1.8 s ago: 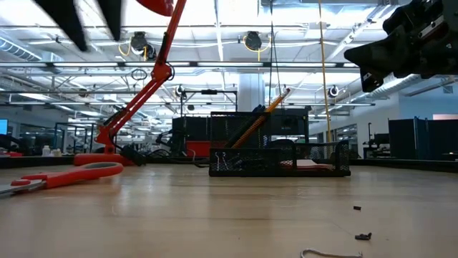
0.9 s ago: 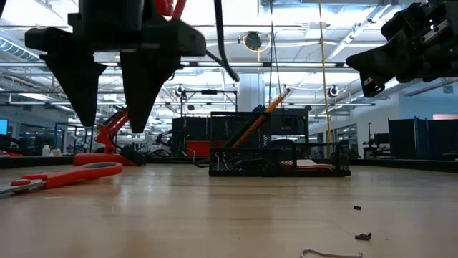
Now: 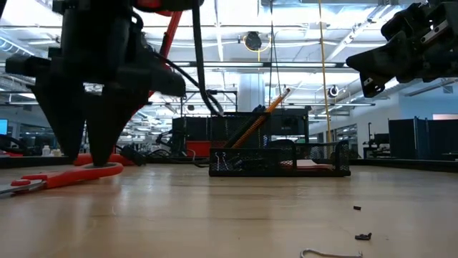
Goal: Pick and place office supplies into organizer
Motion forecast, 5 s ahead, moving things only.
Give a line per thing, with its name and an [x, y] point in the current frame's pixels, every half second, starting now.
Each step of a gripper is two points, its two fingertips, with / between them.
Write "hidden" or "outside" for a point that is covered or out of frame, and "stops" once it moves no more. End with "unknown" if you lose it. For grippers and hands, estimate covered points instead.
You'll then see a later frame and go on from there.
red-handled scissors: [53, 179] [58, 180] [59, 180] [59, 180] [126, 126] [193, 71] [247, 30] [252, 41] [246, 48] [237, 75] [238, 113]
robot's left gripper: [71, 159]/[98, 167] [87, 167]/[113, 171] [120, 163]/[142, 165] [109, 176]/[127, 180] [131, 182]/[135, 183] [231, 110]/[232, 110] outside [272, 9]/[272, 9] [268, 19]/[269, 19] [250, 45]/[250, 45] [256, 84]/[256, 84]

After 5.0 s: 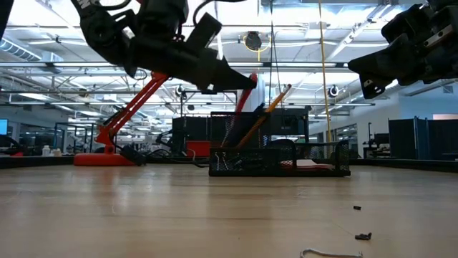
red-handled scissors: [238, 113] [245, 118] stops
robot's left gripper: [256, 84]/[256, 84] [254, 94]/[256, 95] [252, 58]/[255, 61] outside [137, 10]/[137, 10] [93, 6]/[93, 6] [113, 34]/[112, 34] [99, 49]/[99, 49] [94, 55]/[94, 55] stops
robot's right gripper: [353, 83]/[353, 83] [353, 83]/[353, 83] [353, 83]/[353, 83] [356, 75]/[356, 76] [346, 68]/[346, 68] [357, 49]/[357, 50] [359, 39]/[359, 39] [356, 57]/[356, 57] [362, 57]/[362, 57] [366, 63]/[366, 63] [367, 59]/[366, 59]

